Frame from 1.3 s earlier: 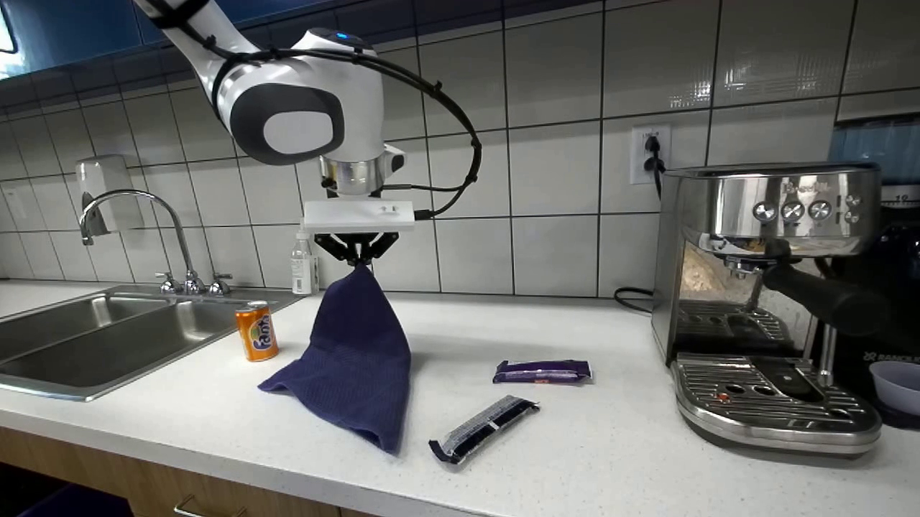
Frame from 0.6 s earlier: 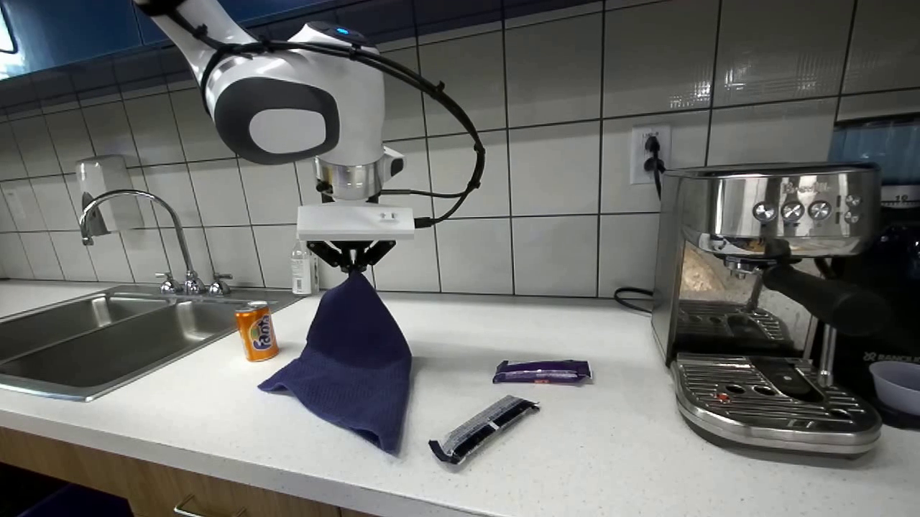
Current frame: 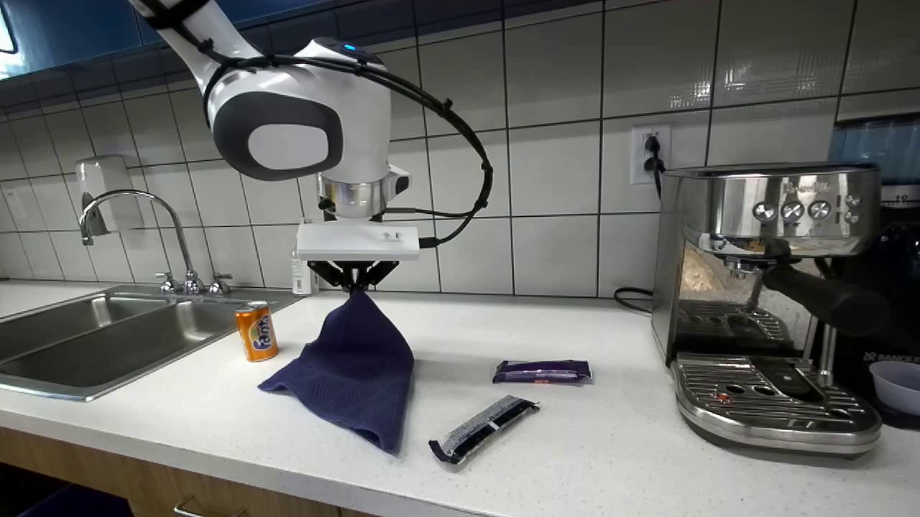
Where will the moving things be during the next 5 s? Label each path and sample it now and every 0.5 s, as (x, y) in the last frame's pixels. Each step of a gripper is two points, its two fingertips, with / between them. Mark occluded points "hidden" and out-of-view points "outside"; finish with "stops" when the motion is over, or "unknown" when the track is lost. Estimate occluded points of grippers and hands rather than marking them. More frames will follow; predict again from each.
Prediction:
dark blue towel: (352, 371) (352, 377) (352, 382) (352, 386) (351, 390) (351, 393) (351, 395) stops
gripper: (357, 302)/(355, 302) (360, 316)/(357, 316) (368, 329)/(366, 329) (369, 346)/(366, 346) (360, 368)/(358, 368) (360, 375)/(358, 375) (363, 377)/(360, 377) (360, 391)/(357, 391) (378, 391)/(344, 393) (395, 377)/(328, 383) (395, 374)/(328, 379)

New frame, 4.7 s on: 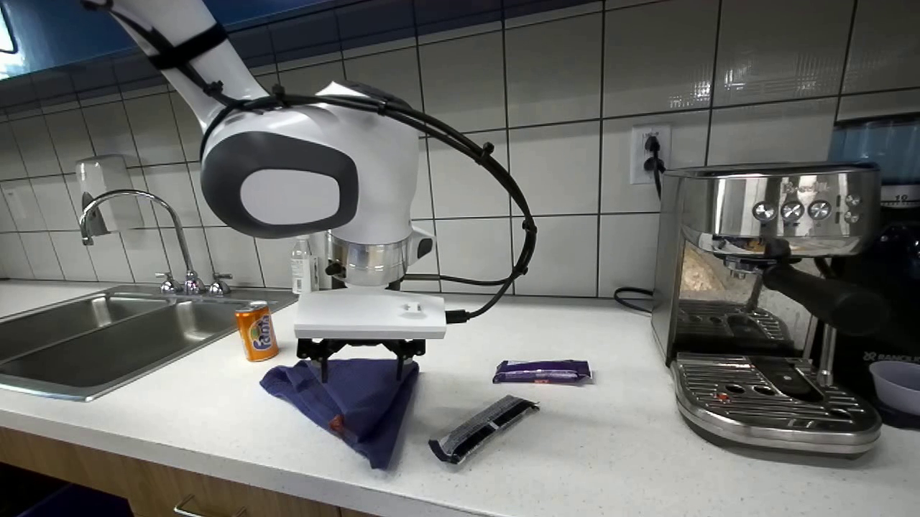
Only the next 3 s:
gripper: (395, 376)/(328, 381) (395, 373)/(328, 379) (393, 370)/(326, 376) (388, 358)/(322, 364) (375, 344)/(310, 350) (358, 335)/(293, 342) (337, 338)/(270, 342)

